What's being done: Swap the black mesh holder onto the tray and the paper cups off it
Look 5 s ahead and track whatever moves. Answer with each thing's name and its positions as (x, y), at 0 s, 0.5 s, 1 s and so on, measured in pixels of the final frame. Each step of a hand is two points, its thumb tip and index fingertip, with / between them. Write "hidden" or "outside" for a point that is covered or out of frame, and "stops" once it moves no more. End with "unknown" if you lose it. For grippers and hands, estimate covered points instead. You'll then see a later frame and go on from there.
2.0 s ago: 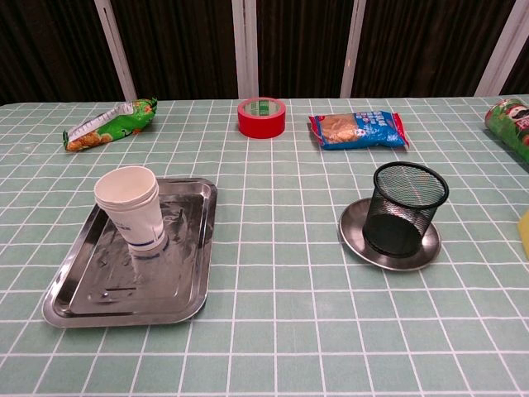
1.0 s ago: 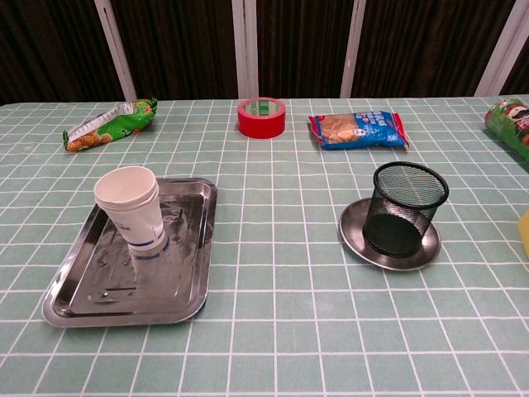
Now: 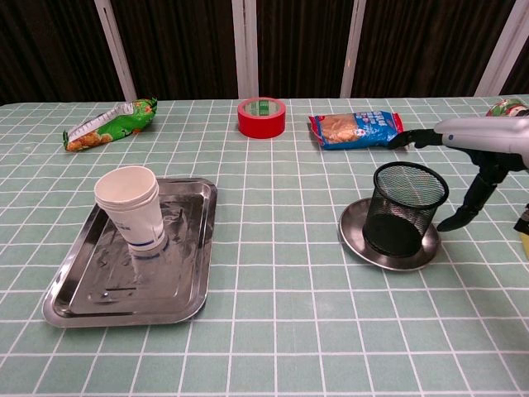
black mesh holder: (403, 210) (400, 210) (358, 170) (300, 185) (288, 192) stops
stack of white paper cups: (133, 208) (133, 208) (133, 208) (133, 208) (133, 208) (133, 208) (133, 208) (133, 208) (133, 208) (126, 207) (193, 199)
left robot hand: outside outside outside outside outside outside outside (131, 224)/(180, 155) (128, 233)/(173, 179) (129, 222)/(152, 193) (194, 215)/(222, 181)
right robot hand: (439, 228)/(389, 146) (424, 222)/(386, 170) (379, 182)/(344, 129) (317, 195)/(288, 148) (323, 183)/(282, 111) (417, 148)/(371, 57) outside outside outside outside outside

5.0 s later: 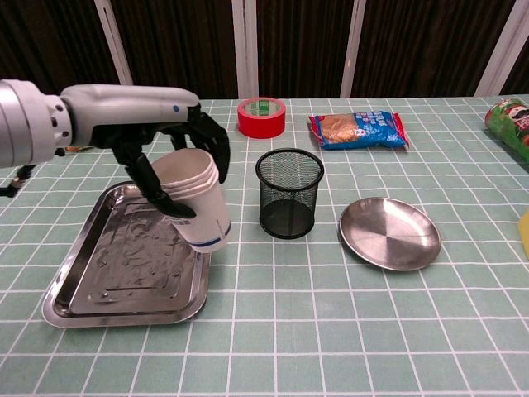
black mesh holder: (288, 193) (288, 192) (288, 190) (288, 190) (288, 190) (288, 190) (288, 190) (277, 187) (220, 138) (120, 172) (123, 216)
stack of white paper cups: (193, 199) (270, 243) (284, 257) stops
left robot hand: (194, 215)/(222, 181) (270, 266)/(308, 225) (280, 281)/(325, 230) (285, 250)/(332, 193) (289, 195)/(328, 129) (293, 198)/(322, 131) (283, 212)/(326, 158) (285, 202)/(312, 160) (230, 151)/(255, 108) (120, 184)/(158, 135) (118, 227)/(170, 167)

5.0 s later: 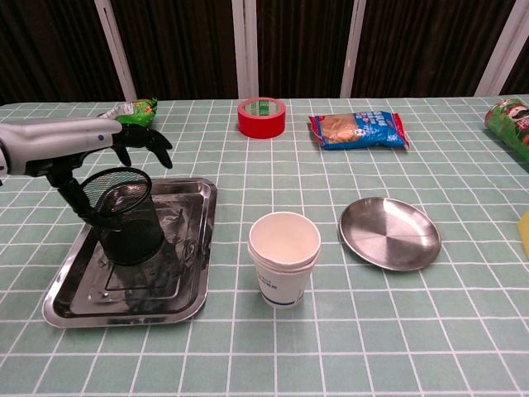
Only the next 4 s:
stack of white paper cups: (283, 258) (283, 258) (283, 258) (283, 258) (283, 258) (285, 260) (295, 244) (371, 195) (408, 191)
left robot hand: (118, 227)/(170, 167) (53, 178)/(96, 85) outside outside outside outside outside outside outside
right robot hand: outside outside (455, 278)/(367, 146) (331, 300)/(249, 177) (293, 292)/(223, 185) (298, 286)/(243, 206) (303, 267)/(262, 202) (378, 210)/(343, 155) (414, 202)/(383, 152)

